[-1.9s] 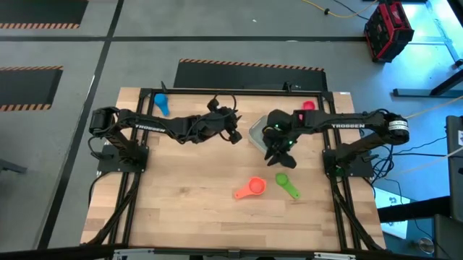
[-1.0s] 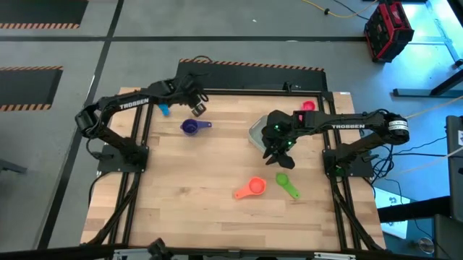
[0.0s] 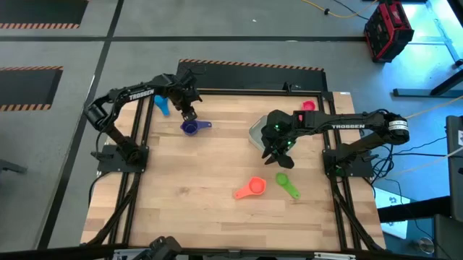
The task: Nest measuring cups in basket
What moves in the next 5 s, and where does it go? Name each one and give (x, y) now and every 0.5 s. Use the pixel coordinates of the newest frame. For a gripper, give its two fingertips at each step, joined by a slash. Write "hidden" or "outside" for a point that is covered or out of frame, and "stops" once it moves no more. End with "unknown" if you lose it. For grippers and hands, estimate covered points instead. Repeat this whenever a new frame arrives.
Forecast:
purple measuring cup: (194, 126) (194, 126) (194, 126) (192, 132) (216, 129) (238, 117) (243, 103) stops
robot's left gripper: (191, 113)/(193, 116) (191, 117)/(192, 120) (187, 122)/(189, 126) (186, 128)/(186, 129) (213, 130)/(213, 130) (232, 110)/(232, 110) (238, 96)/(238, 96) stops
robot's right gripper: (265, 164)/(263, 159) (265, 164)/(263, 159) (265, 164)/(263, 159) (265, 164)/(263, 158) (271, 166)/(269, 161) (261, 154)/(261, 148) (248, 121)/(250, 115) (248, 113)/(252, 107) (248, 104)/(253, 99) (245, 100)/(249, 95) (246, 96)/(247, 95)

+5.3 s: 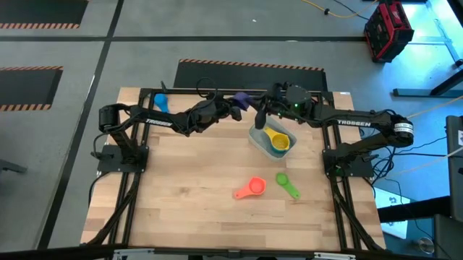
purple measuring cup: (244, 101) (259, 104) (270, 113) (274, 129) (280, 137) (283, 136) (283, 136) (283, 136) (282, 136) stops
robot's left gripper: (239, 97)/(239, 97) (241, 101)/(244, 103) (244, 106)/(247, 108) stops
robot's right gripper: (245, 99)/(245, 98) (257, 99)/(257, 99) (276, 107)/(276, 107) (273, 121)/(273, 121) (275, 127)/(275, 127) (277, 128)/(277, 128) (277, 129)/(277, 129) (277, 129)/(277, 129) (275, 126)/(275, 125) stops

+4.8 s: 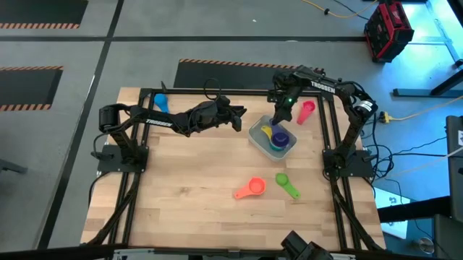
robot's left gripper: (244, 107)/(247, 109) (244, 107)/(246, 109) (244, 107)/(247, 109) (244, 107)/(247, 109) (244, 108)/(246, 110) (230, 114)/(232, 118) (208, 122)/(210, 126) (208, 128)/(210, 132) (209, 132)/(210, 136) stops
robot's right gripper: (273, 125)/(273, 124) (271, 124)/(271, 122) (270, 120)/(270, 118) (268, 116)/(268, 115) (260, 131)/(259, 129) (259, 158)/(257, 156) (253, 174)/(252, 171) (257, 178)/(257, 175) (258, 179)/(259, 176) stops

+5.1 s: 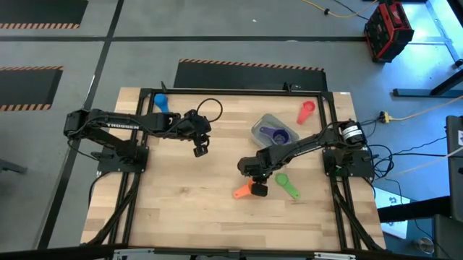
orange measuring cup: (252, 188) (249, 187) (252, 182) (261, 165) (275, 134) (279, 123) (279, 127) (279, 131) (279, 133) stops
robot's right gripper: (256, 180)/(257, 179) (255, 180)/(255, 180) (259, 176)/(259, 176) (271, 157)/(271, 156) (286, 129)/(286, 129) (290, 121)/(290, 121) (291, 128)/(291, 127) (288, 132)/(289, 132) (288, 133)/(289, 132) (287, 133)/(290, 131) (283, 126)/(285, 125)

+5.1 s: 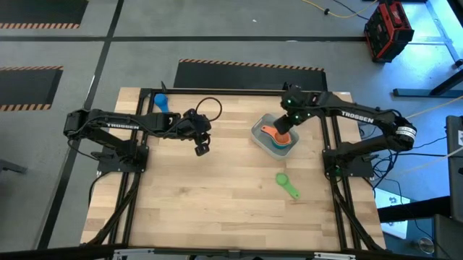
robot's left gripper: (209, 131)/(211, 134) (207, 117)/(209, 121) (190, 103)/(192, 107) (172, 105)/(174, 108) (164, 109)/(167, 113) (165, 110)/(168, 113) (165, 114)/(167, 117) (165, 112)/(167, 116) (164, 112)/(166, 115) (165, 113)/(165, 113) (173, 112)/(173, 112)

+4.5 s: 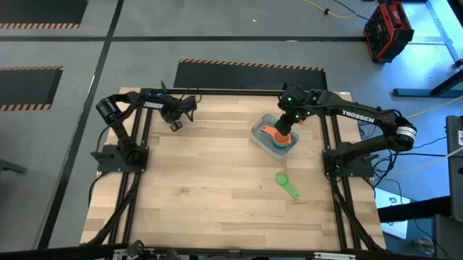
blue measuring cup: (162, 103) hidden hidden (224, 110) (237, 114) (256, 128) (270, 138) (279, 139) (279, 132) stops
robot's left gripper: (165, 113)/(165, 113) (173, 112)/(173, 112) (196, 112)/(196, 113) (216, 117)/(216, 117) (231, 118)/(231, 118) (246, 131)/(246, 131) (264, 142)/(264, 142) (270, 137)/(270, 137) (270, 130)/(270, 130) (270, 129)/(270, 129) (272, 134)/(272, 134)
robot's right gripper: (280, 122)/(281, 120) (280, 122)/(281, 120) (282, 120)/(283, 118) (291, 113)/(293, 110) (293, 112)/(294, 110) (293, 112)/(294, 110) (297, 112)/(298, 109) stops

